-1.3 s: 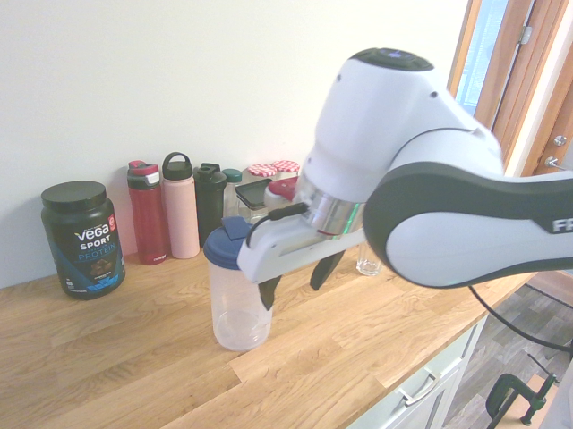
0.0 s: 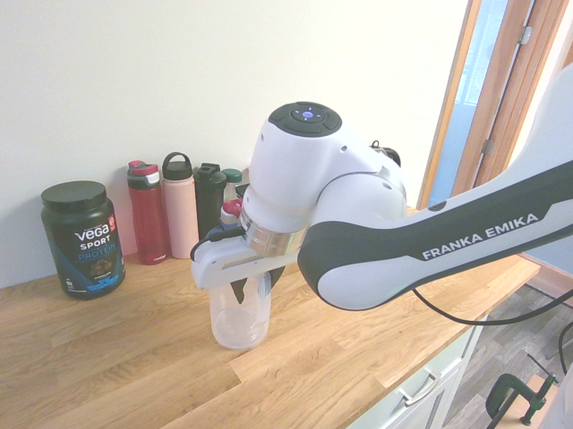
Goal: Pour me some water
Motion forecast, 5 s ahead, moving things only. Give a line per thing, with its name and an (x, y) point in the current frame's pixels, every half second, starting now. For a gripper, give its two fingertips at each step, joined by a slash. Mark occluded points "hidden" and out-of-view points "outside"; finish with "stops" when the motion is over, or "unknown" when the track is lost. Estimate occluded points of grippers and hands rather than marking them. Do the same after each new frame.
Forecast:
clear pitcher with blue lid: (239, 284) (267, 272) (294, 260) (347, 245) (402, 230) (414, 224) (426, 218) (432, 214) (434, 214) (430, 215) (435, 208)
robot gripper: (240, 303)/(270, 289) (277, 285)/(297, 276) (314, 268)/(323, 263) (375, 248)/(377, 245) (434, 228)/(431, 225) (443, 217)/(440, 214) (452, 206)/(449, 202) (455, 199)/(451, 196) (454, 198)/(449, 194) (452, 200)/(448, 197) (460, 198)/(457, 194)

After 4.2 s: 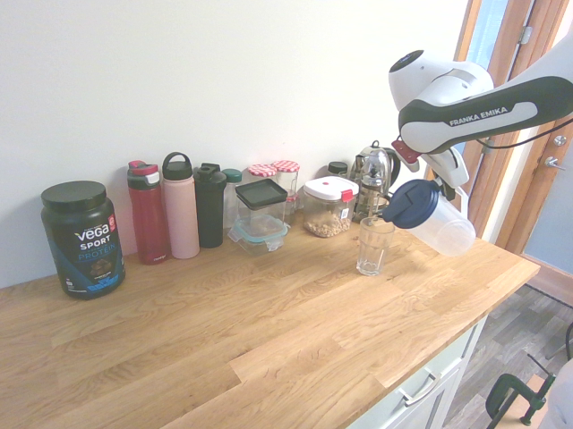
clear pitcher with blue lid: (431, 217) (430, 214) (438, 204) (432, 195) (435, 197) (442, 213) (394, 223) (308, 236) (236, 249) (221, 272) (227, 277)
robot gripper: (450, 200)/(447, 197) (453, 199)/(449, 196) (464, 196)/(462, 193) (460, 193)/(458, 189) (464, 199)/(462, 196) (472, 219)/(469, 216) (419, 234)/(420, 231) (329, 252)/(334, 250) (251, 268)/(258, 265) (235, 288)/(244, 283) (239, 292)/(254, 284)

